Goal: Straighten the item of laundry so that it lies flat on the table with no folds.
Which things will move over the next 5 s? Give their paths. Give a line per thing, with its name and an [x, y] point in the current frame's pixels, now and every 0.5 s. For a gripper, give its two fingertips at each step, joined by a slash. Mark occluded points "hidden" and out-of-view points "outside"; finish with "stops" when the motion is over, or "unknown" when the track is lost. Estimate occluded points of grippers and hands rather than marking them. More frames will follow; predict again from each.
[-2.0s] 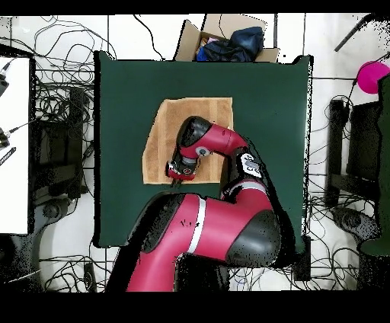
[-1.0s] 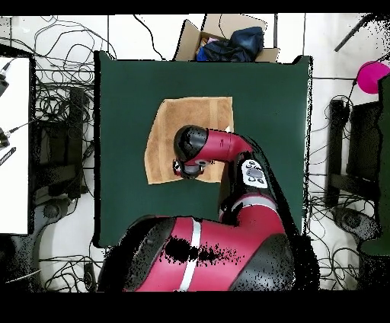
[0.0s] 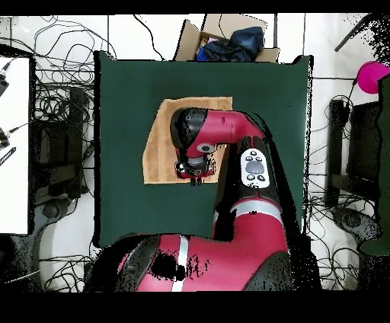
gripper: [196, 185]/[196, 185] [206, 149]/[206, 149] [208, 123]/[208, 123] [207, 134]/[207, 134] [216, 140]/[216, 140] [227, 144]/[227, 144] [234, 156]/[234, 156] [233, 169]/[233, 169] [236, 175]/[236, 175] [231, 165]/[231, 165] [230, 164]/[230, 164]

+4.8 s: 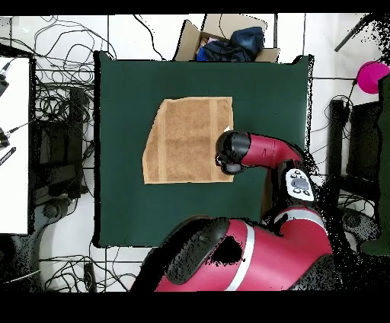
gripper: [230, 164]/[230, 164] [229, 164]/[229, 164] [229, 163]/[229, 163] [228, 162]/[228, 162] [228, 161]/[228, 161] [221, 162]/[221, 162] [218, 170]/[218, 170] [216, 181]/[216, 181] [218, 180]/[218, 180] stops

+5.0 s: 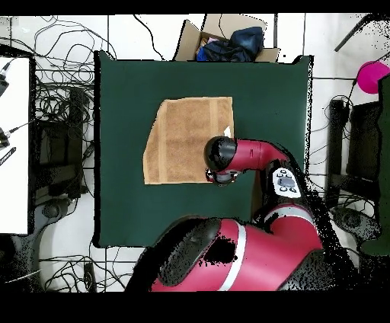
gripper: [221, 181]/[221, 181] [225, 187]/[225, 187] [221, 179]/[221, 179] [218, 166]/[218, 166] stops

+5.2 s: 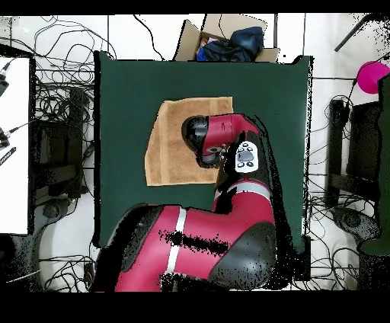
tan towel: [192, 141] [197, 143] [215, 149] [220, 152] [223, 153] stops
gripper: [217, 167]/[217, 167] [226, 167]/[226, 167] [243, 168]/[243, 168] [252, 169]/[252, 169] [260, 172]/[260, 172] [269, 175]/[269, 175] [280, 180]/[280, 180] [285, 182]/[285, 182] [284, 179]/[284, 179] [285, 171]/[285, 171] [279, 166]/[279, 166]

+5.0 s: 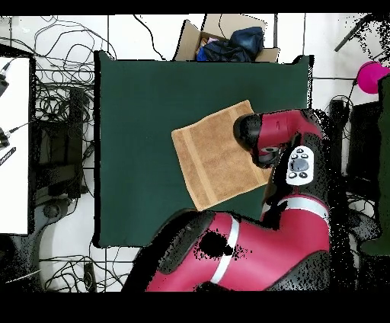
gripper: [279, 166]/[279, 166] [263, 163]/[263, 163] [260, 164]/[260, 164] [253, 165]/[253, 165] [254, 165]/[254, 165] [254, 165]/[254, 165] [254, 165]/[254, 165] [255, 165]/[255, 165] [255, 165]/[255, 165] [256, 164]/[256, 164] [260, 164]/[260, 164]

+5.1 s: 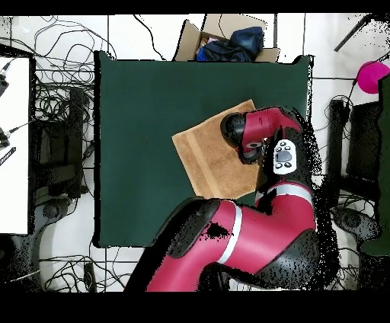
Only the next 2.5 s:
tan towel: [229, 156] [232, 156] [235, 157] stops
gripper: [261, 164]/[261, 164] [265, 163]/[265, 163] [269, 162]/[269, 162] [269, 163]/[269, 163] [263, 171]/[263, 171] [258, 158]/[258, 158]

